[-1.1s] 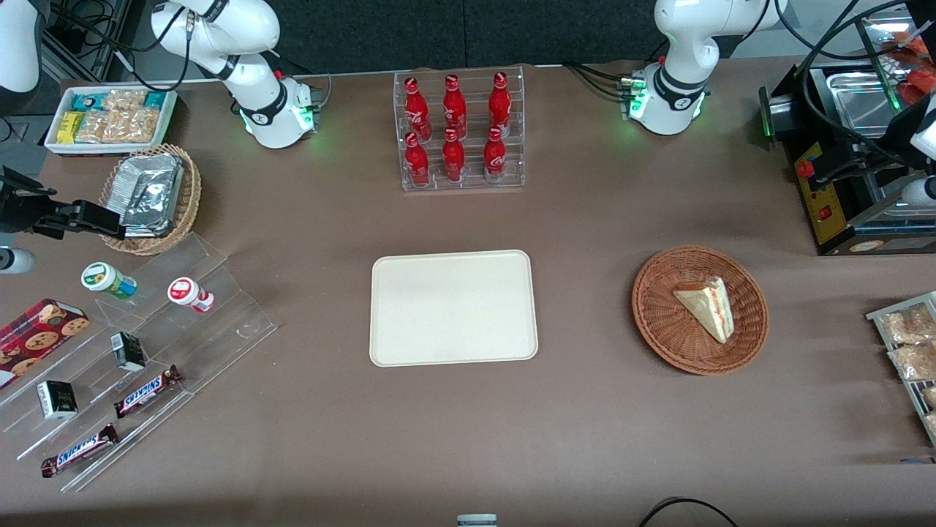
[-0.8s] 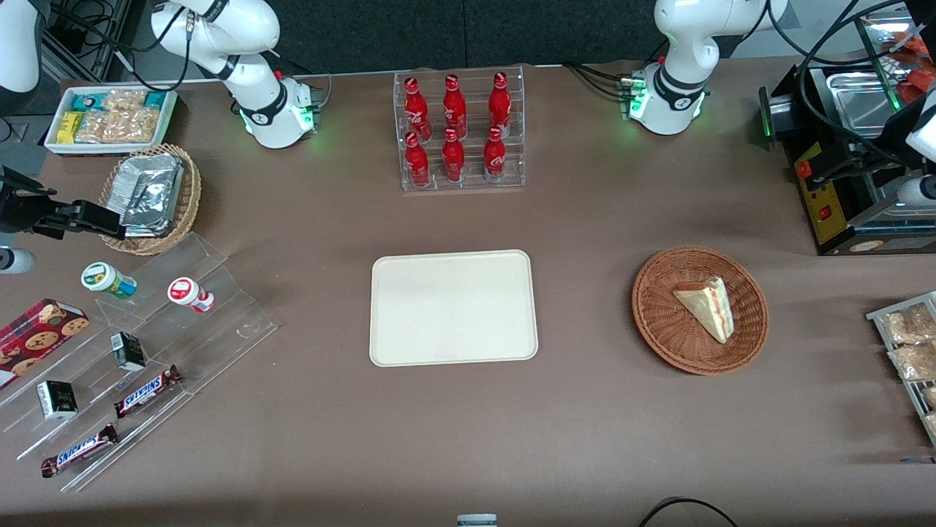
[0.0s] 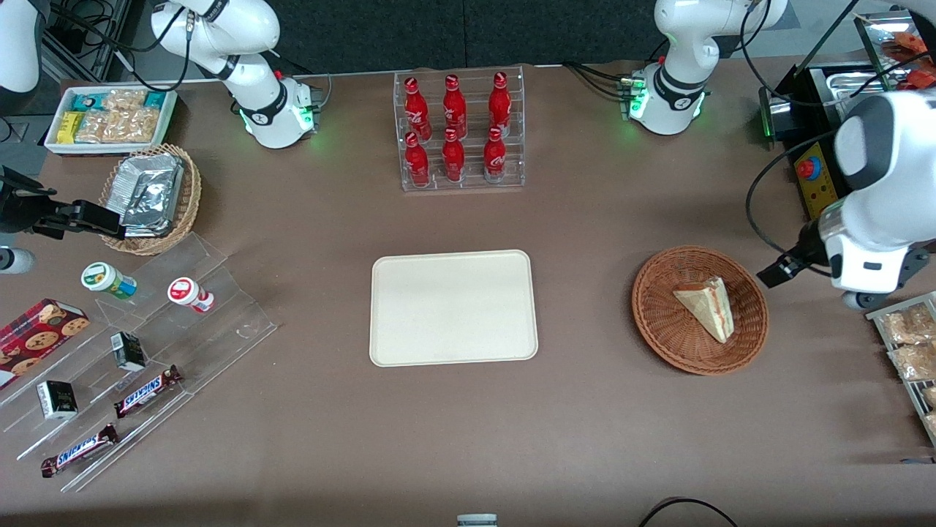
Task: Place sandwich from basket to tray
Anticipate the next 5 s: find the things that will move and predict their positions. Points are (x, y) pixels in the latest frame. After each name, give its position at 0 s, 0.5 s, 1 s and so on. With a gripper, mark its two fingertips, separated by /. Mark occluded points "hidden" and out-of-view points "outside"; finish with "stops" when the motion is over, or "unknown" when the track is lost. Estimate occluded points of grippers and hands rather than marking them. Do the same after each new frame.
triangular sandwich: (708, 307) (708, 307) (708, 307) (708, 307) (708, 307) (708, 308) (705, 309) (678, 300) (584, 292) (537, 291) (492, 291)
gripper: (762, 279)/(797, 248) (729, 293)/(755, 264) (718, 299)/(743, 270) (708, 305)/(734, 278) (701, 306)/(726, 279) (699, 301)/(721, 278) (703, 301)/(710, 293) (676, 284)/(682, 280) (577, 266)/(584, 263) (502, 267)/(508, 265) (479, 265)/(485, 264)

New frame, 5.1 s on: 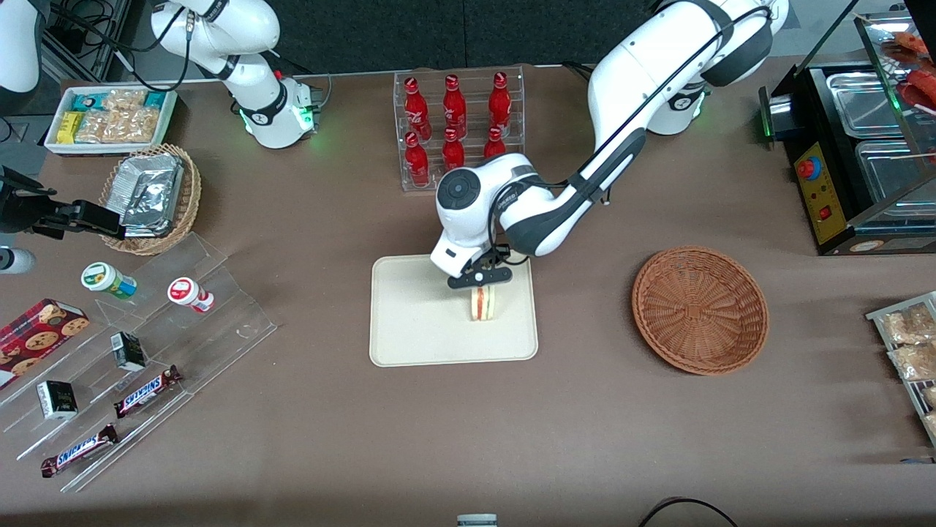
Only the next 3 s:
gripper: (480, 271)/(486, 270) (475, 288)/(481, 287) (472, 285)/(490, 281) (481, 286)/(520, 271) (575, 278)/(619, 250) (698, 239)/(754, 218) (774, 189)/(833, 181)

